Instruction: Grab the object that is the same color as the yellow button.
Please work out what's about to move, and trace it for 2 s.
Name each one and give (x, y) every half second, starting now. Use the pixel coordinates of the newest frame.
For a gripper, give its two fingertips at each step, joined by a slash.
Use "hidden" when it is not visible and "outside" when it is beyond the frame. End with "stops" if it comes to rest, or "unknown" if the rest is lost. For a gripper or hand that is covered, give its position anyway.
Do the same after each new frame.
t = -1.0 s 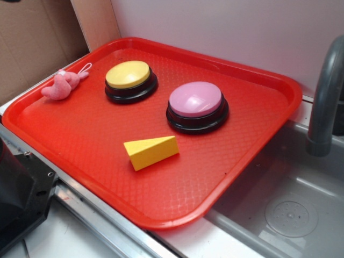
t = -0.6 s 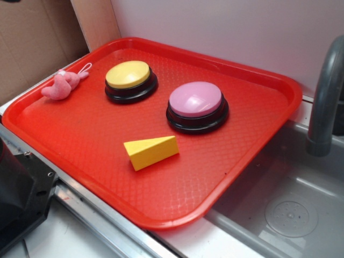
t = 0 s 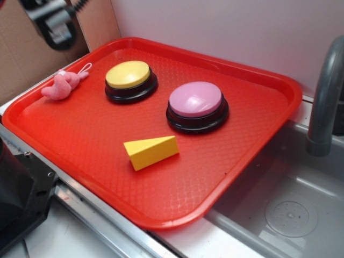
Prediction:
yellow triangular block: (152, 152) (152, 152) (152, 152) (147, 149) (130, 125)
robot's right gripper: (57, 29)/(73, 46) (121, 97)/(136, 122) (138, 142)/(151, 169) (143, 155)/(154, 177) (125, 136)/(138, 152)

